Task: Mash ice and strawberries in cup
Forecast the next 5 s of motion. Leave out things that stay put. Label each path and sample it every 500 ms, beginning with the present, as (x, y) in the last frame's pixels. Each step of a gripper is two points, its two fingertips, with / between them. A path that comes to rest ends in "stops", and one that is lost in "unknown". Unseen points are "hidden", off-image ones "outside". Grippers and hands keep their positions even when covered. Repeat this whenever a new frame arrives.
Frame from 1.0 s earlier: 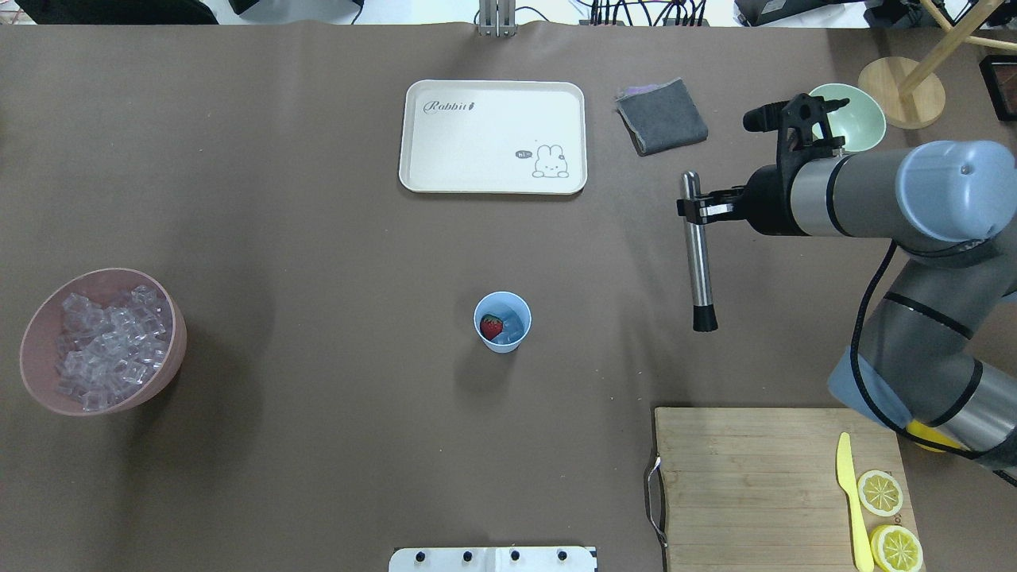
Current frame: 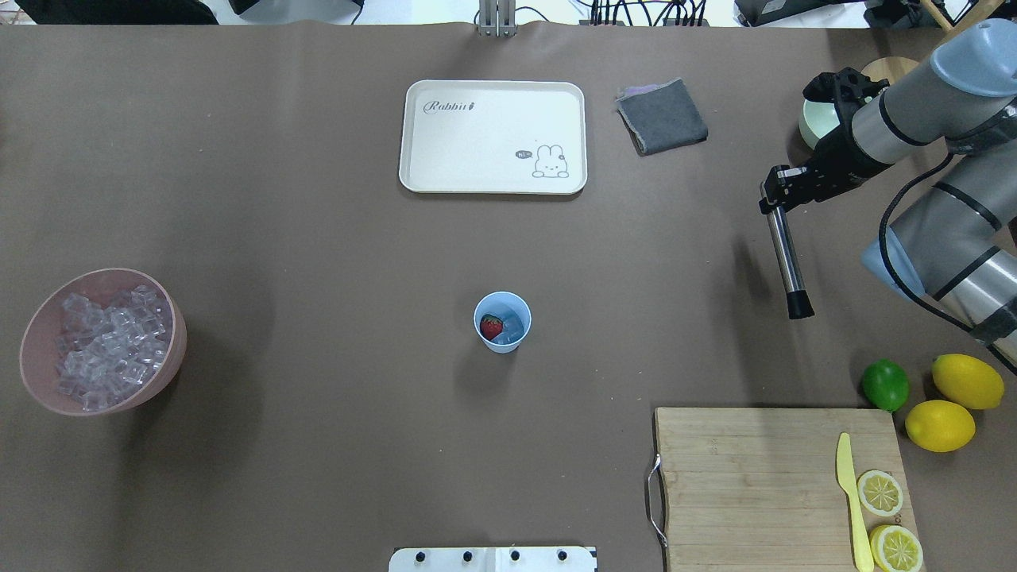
steel muddler with black tip: (787, 253) (792, 263) (795, 269) stops
robot's right gripper: (761, 209)/(775, 209) (766, 221)/(780, 221) (773, 233)/(788, 234) (781, 236)/(796, 237) (777, 222)/(812, 223) (819, 176)/(867, 181) (920, 131)/(969, 136) outside outside outside outside

